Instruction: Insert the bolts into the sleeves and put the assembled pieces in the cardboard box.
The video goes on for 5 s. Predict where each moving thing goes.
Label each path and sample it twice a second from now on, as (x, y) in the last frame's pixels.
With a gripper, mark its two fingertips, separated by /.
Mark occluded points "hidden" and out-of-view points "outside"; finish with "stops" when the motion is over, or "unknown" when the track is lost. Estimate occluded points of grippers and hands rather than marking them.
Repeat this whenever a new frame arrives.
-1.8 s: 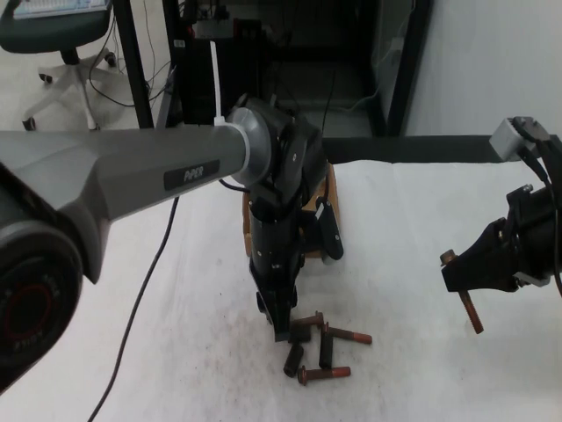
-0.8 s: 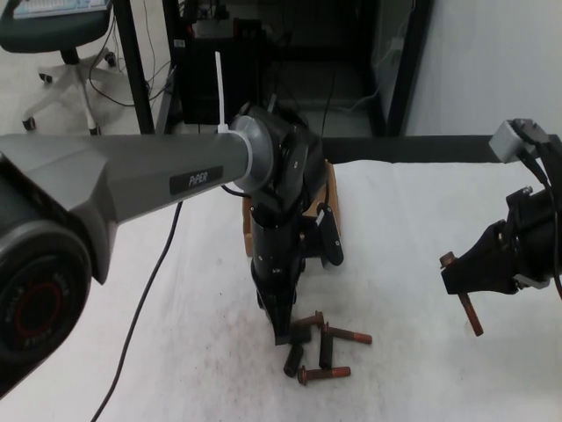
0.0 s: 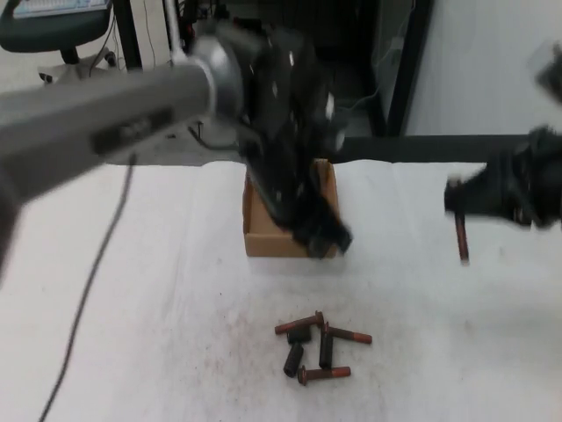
rusty bolt: (460, 221) (474, 4) (400, 20) (325, 36) (265, 58) (258, 82) (250, 106) (248, 124) (249, 130) (252, 144) (256, 176)
black sleeve: (316, 244) hidden hidden hidden (278, 199) (269, 193) (260, 187) (257, 181) (254, 164) (254, 160) (255, 168)
left gripper: (318, 253)/(312, 243) (328, 137)/(321, 123) (315, 164)/(308, 148) (301, 190)/(294, 172) (291, 211)/(283, 192) (281, 204)/(274, 186) (272, 198)/(264, 180) (268, 191)/(261, 173) (267, 175)/(258, 155) (267, 170)/(257, 151) (268, 175)/(259, 157)
right gripper: (448, 204)/(450, 190) outside outside outside (249, 40)/(254, 19) (241, 67)/(246, 45) (232, 94)/(238, 71) (229, 113)/(235, 89) (229, 119)/(237, 91) (233, 111)/(244, 78) (250, 35)/(264, 15)

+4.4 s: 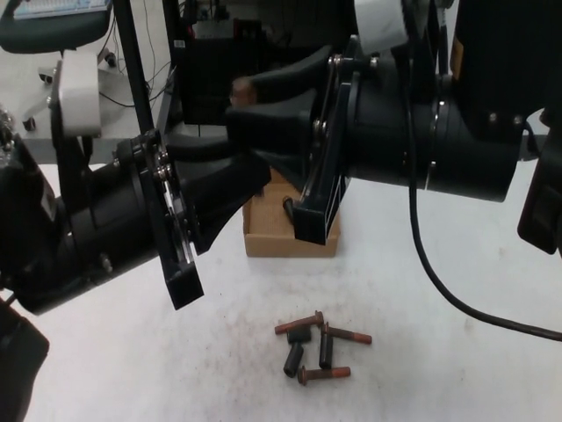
rusty bolt: (251, 138) (255, 169) (248, 171) (263, 120) (289, 137) (290, 175) (275, 190) (255, 209) stops
black sleeve: (254, 158) (255, 166) (248, 158) (263, 109) (290, 129) (291, 167) (277, 182) (256, 201) stops
bolt with black sleeve: (293, 215) (293, 215) (293, 215) (293, 215) (293, 215) (293, 215) (298, 216) (314, 219) hidden hidden hidden
left gripper: (267, 169)/(256, 149) (268, 174)/(258, 156) (260, 164)/(252, 148) (271, 114)/(264, 102) (293, 135)/(286, 125) (295, 174)/(287, 165) (288, 179)/(276, 172) (298, 187)/(274, 179) (315, 286)/(298, 276) (315, 320)/(302, 318) (311, 332)/(301, 327)
right gripper: (229, 127)/(241, 91) (246, 50)/(260, 28) (283, 24)/(297, 3) (375, 139)/(383, 118) (425, 232)/(428, 213) (428, 252)/(430, 233) (430, 263)/(433, 243) (426, 265)/(429, 246) (414, 266)/(417, 249) (455, 256)/(459, 237) (494, 248)/(497, 229)

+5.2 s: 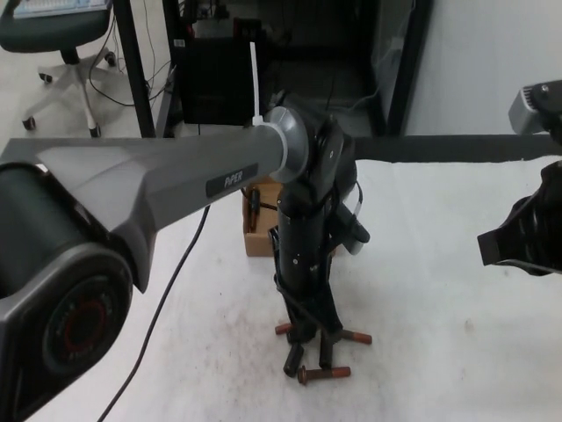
rusty bolt: (299, 324) (309, 307) (311, 304) (311, 304) (311, 304) (311, 304) (313, 308) (316, 315) (318, 318) (318, 318) (313, 313)
black sleeve: (299, 335) (310, 317) (313, 316) (313, 316) (313, 316) (313, 316) (314, 320) (317, 327) (319, 331) (319, 331) (315, 326)
left gripper: (309, 338)/(299, 333) (316, 323)/(305, 318) (318, 318)/(307, 313) (330, 282)/(318, 276) (327, 276)/(315, 267) (319, 290)/(307, 282) (318, 302)/(305, 294) (316, 312)/(303, 303) (323, 298)/(311, 287) (333, 298)/(320, 286) (329, 305)/(316, 293)

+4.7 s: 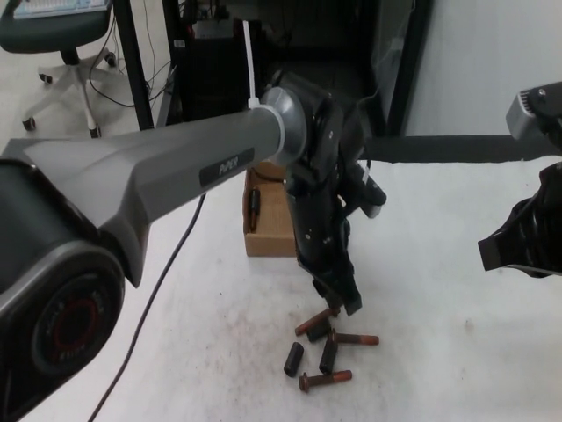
rusty bolt: (318, 318) (311, 309) (303, 300) (295, 292) (291, 288) (290, 288) (289, 287) (288, 287) (293, 279) (289, 221) (221, 215)
black sleeve: (319, 331) (313, 323) (306, 315) (297, 311) (292, 310) stops
left gripper: (335, 307)/(321, 295) (325, 304)/(313, 292) (315, 300)/(304, 289) (310, 297)/(298, 284) (306, 294)/(292, 279) (299, 292)/(285, 277) (297, 291)/(285, 278) (295, 290)/(285, 280) (300, 282)/(290, 274) (295, 223)/(285, 215) (229, 214)/(221, 201)
right gripper: (498, 256)/(501, 237) (498, 257)/(501, 239) (498, 259)/(501, 240) (498, 260)/(501, 242) (498, 261)/(501, 243) (498, 261)/(502, 243) (498, 262)/(502, 244) (499, 263)/(502, 244) (500, 267)/(503, 248) (497, 268)/(500, 250) (442, 254)/(446, 233)

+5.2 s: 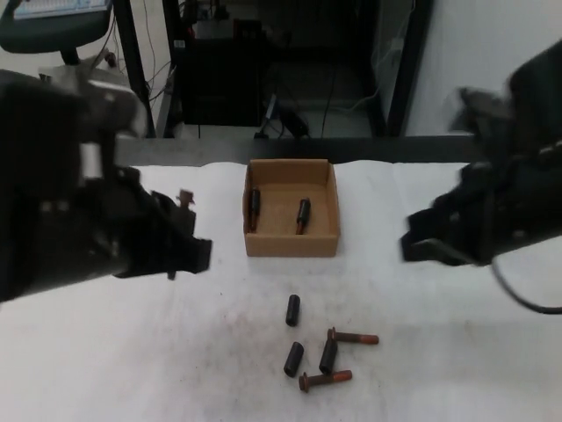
rusty bolt: (179, 234) (162, 235) (144, 236) (144, 237) (144, 237) (144, 237) (144, 237) (144, 237) (144, 237) (158, 192) (181, 117)
black sleeve: (292, 310) (292, 310) (292, 310) (292, 310) (292, 310) (292, 310) (292, 310) (292, 310) (292, 310) (294, 295) (296, 268)
left gripper: (189, 231)/(182, 217) (172, 233)/(166, 218) (155, 234)/(150, 220) (155, 235)/(150, 221) (155, 235)/(150, 221) (155, 235)/(150, 221) (155, 235)/(150, 221) (155, 235)/(150, 221) (155, 235)/(150, 221) (168, 188)/(163, 177) (190, 111)/(184, 103)
right gripper: (407, 244)/(412, 222) (362, 273)/(355, 262) (317, 301)/(299, 302) (313, 310)/(295, 309) (301, 305)/(284, 304) (305, 312)/(287, 309) (305, 315)/(287, 312) (302, 320)/(285, 318) (300, 323)/(286, 322) (299, 311)/(289, 307) (298, 289)/(293, 279)

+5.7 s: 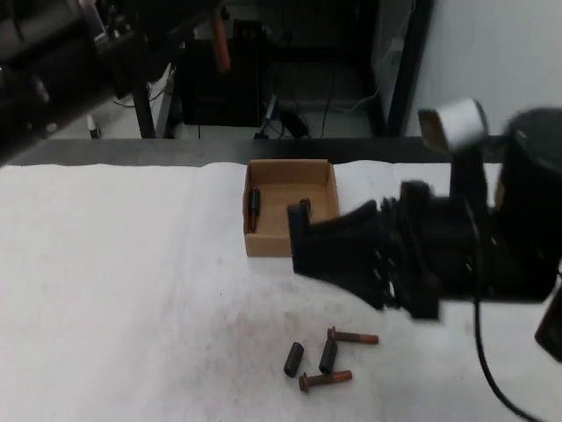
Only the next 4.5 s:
rusty bolt: (213, 12) (257, 122) (256, 123) (251, 113) (248, 107) (248, 107) (249, 109) (249, 111) (249, 113) (250, 115)
black sleeve: (299, 231) (295, 269) (277, 228) (273, 224) (268, 209) (263, 199) (253, 209) (257, 205) (261, 200) (257, 189)
left gripper: (220, 3)/(213, 0) (266, 113)/(262, 97) (264, 114)/(259, 98) (259, 104)/(254, 88) (256, 98)/(250, 82) (256, 99)/(250, 82) (257, 100)/(251, 83) (257, 102)/(252, 85) (258, 104)/(253, 87) (259, 107)/(254, 90)
right gripper: (296, 258)/(299, 241) (295, 299)/(298, 280) (272, 251)/(276, 234) (269, 248)/(272, 231) (264, 233)/(268, 216) (259, 223)/(263, 206) (249, 234)/(253, 216) (253, 229)/(257, 212) (257, 225)/(261, 207) (254, 214)/(257, 196)

